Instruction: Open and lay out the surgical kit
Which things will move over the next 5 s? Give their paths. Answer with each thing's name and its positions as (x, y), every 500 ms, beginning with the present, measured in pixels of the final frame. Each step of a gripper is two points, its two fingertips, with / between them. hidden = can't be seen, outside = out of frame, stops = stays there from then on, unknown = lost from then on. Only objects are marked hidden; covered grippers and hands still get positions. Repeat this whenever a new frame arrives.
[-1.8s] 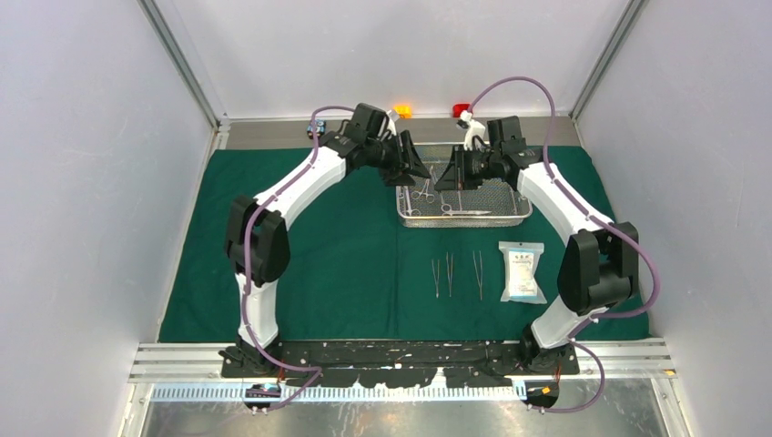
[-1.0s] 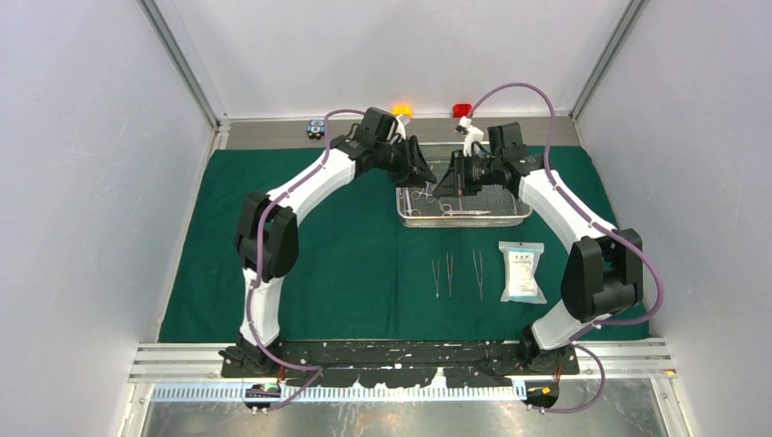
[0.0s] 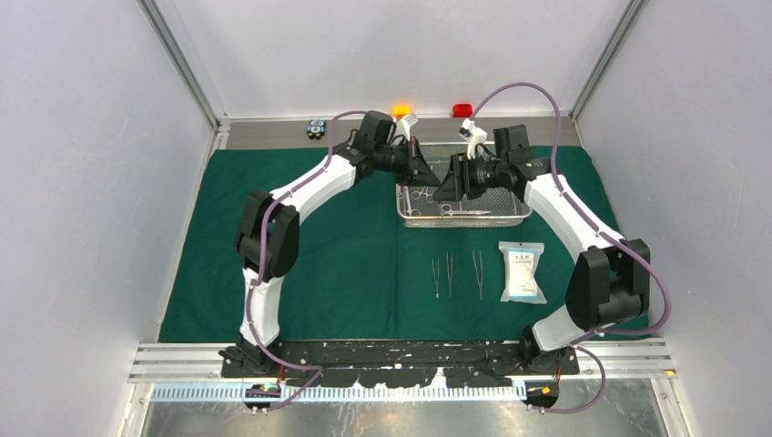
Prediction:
metal tweezers: (440, 190) (443, 188) (443, 187) (441, 183) (444, 193) (445, 198) (447, 204) (462, 232) (472, 257) (469, 264) (460, 228)
robot's left gripper: (439, 183)/(439, 183) (444, 177)/(445, 177) (442, 175)/(443, 175) (433, 163)/(443, 160) (433, 183)/(445, 180) (442, 184)/(445, 183) (447, 187)/(447, 187) (465, 221)/(465, 221) (475, 251)/(476, 251) (473, 253)/(473, 253) (463, 214)/(464, 214)
robot's right gripper: (436, 196)/(445, 194) (436, 210)/(444, 207) (441, 209)/(441, 209) (444, 208)/(444, 208) (444, 208)/(444, 208) (444, 209)/(444, 209) (445, 212)/(457, 207) (472, 210)/(488, 203) (478, 218)/(493, 213) (481, 226)/(495, 221) (466, 233)/(477, 225)

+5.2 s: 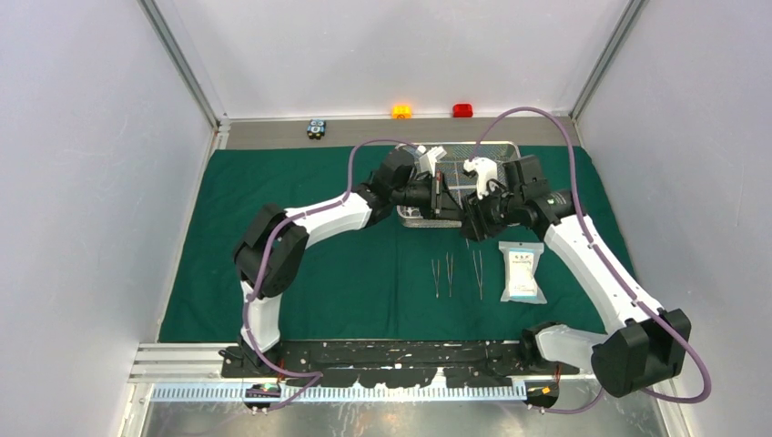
metal tweezers: (464, 232) (467, 233) (468, 233) (470, 234) (469, 246) (468, 258) (467, 270) (466, 276) stops
robot's left gripper: (466, 217)/(466, 217) (467, 218)/(467, 217) (467, 217)/(468, 217) (468, 218)/(468, 217) (460, 208)/(466, 205) (422, 183)/(431, 182) stops
robot's right gripper: (462, 233)/(473, 225) (464, 229)/(472, 224) (463, 228)/(467, 226) (465, 229)/(467, 228) (469, 232)/(471, 232) (465, 254)/(467, 254) (465, 269)/(467, 269) (464, 277)/(466, 277) stops

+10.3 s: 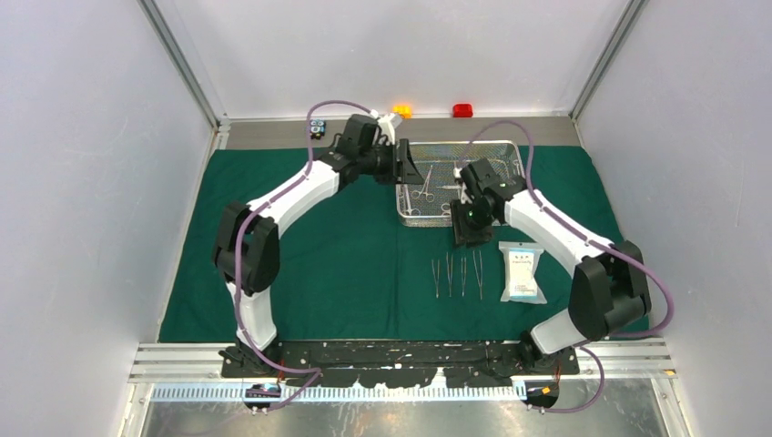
robot's left gripper: (408, 180)/(421, 180) (356, 156)/(381, 158) (323, 145)/(354, 155) (332, 152)/(361, 162) (334, 155)/(361, 166) stops
robot's right gripper: (455, 247)/(467, 246) (443, 184)/(462, 180) (434, 169)/(452, 166) (441, 188)/(455, 183) (446, 194)/(458, 186) (441, 186)/(450, 179) (438, 189)/(445, 182) (438, 190)/(443, 184) (439, 187)/(440, 186) (440, 179)/(440, 179) (442, 178)/(445, 176)

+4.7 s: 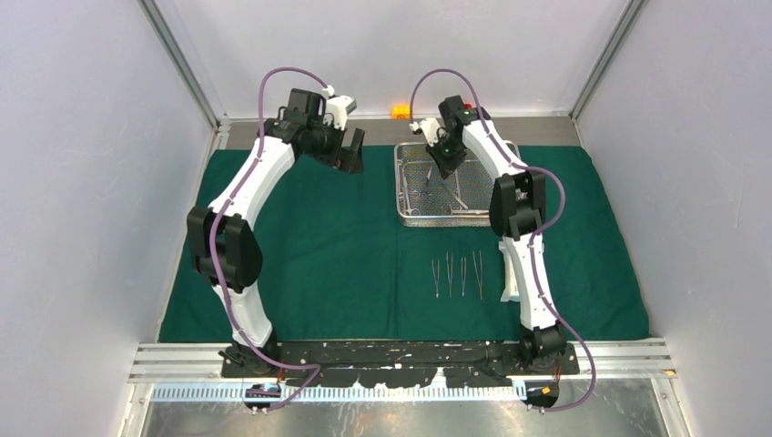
flat metal scalpel handle: (454, 194) (454, 194) (454, 194) (454, 194) (456, 193) (456, 190) (457, 182) (456, 171) (446, 176) (437, 180) (437, 180)
robot's left gripper: (336, 157)/(363, 168) (337, 158)/(364, 169) (338, 158)/(364, 169) (338, 159)/(365, 170) (339, 160)/(366, 171) (340, 161)/(366, 171) (348, 159)/(373, 166) (362, 154)/(386, 157) (382, 159)/(404, 160) (377, 175)/(400, 177) (356, 174)/(380, 179)
robot's right gripper: (444, 177)/(444, 177) (438, 178)/(443, 173) (435, 182)/(440, 177) (437, 183)/(440, 180) (439, 182)/(439, 182) (440, 176)/(440, 176) (443, 172)/(443, 172) (446, 151)/(446, 151) (445, 139)/(445, 139) (438, 152)/(445, 149) (424, 166)/(433, 160)

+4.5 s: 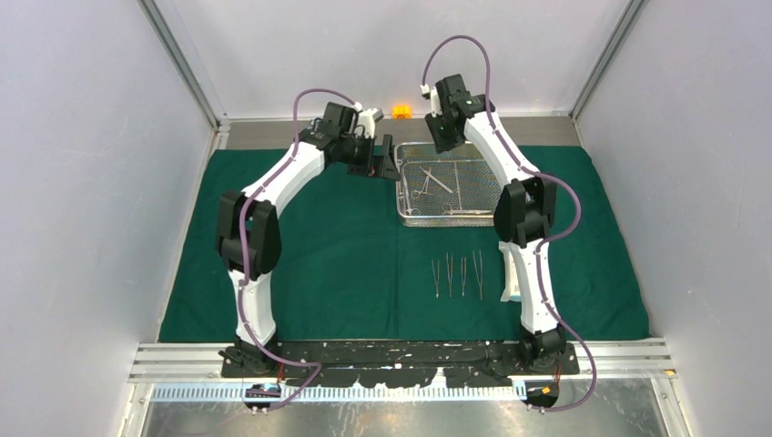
flat metal scalpel handle: (437, 180) (437, 180) (437, 180) (437, 180) (437, 180) (437, 180) (437, 179) (441, 171) (444, 164) (433, 165) (417, 169)
robot's left gripper: (377, 175)/(400, 177) (356, 174)/(380, 179) (350, 174)/(375, 179) (349, 173)/(373, 178) (348, 173)/(372, 177) (347, 173)/(371, 177) (347, 173)/(371, 177) (348, 173)/(372, 177) (349, 170)/(372, 174) (361, 165)/(382, 163) (394, 165)/(409, 158)
robot's right gripper: (438, 152)/(445, 149) (424, 166)/(433, 160) (420, 169)/(428, 162) (417, 170)/(424, 164) (418, 169)/(422, 166) (419, 169)/(421, 167) (419, 169)/(421, 168) (421, 168)/(421, 168) (427, 153)/(427, 153) (420, 135)/(420, 135) (408, 141)/(408, 141)

